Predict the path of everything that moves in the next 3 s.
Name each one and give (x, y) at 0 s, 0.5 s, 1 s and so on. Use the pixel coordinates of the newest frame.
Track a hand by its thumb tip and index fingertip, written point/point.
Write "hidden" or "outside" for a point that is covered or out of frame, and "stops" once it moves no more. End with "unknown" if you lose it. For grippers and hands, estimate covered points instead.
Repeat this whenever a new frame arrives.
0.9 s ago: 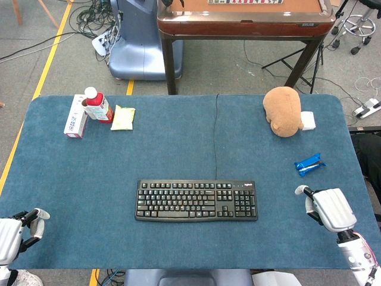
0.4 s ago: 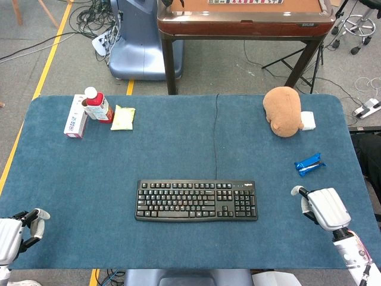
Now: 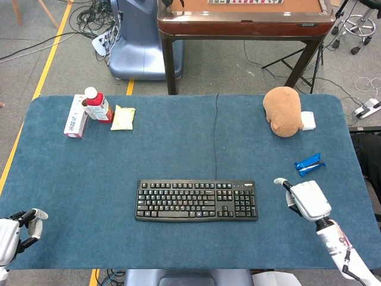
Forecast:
right hand: (289, 192)/(275, 182) (268, 189)/(256, 182) (263, 195)/(251, 188) (263, 197)/(252, 191) (261, 197)/(250, 192) (267, 196)/(255, 189) (286, 196)/(274, 189)

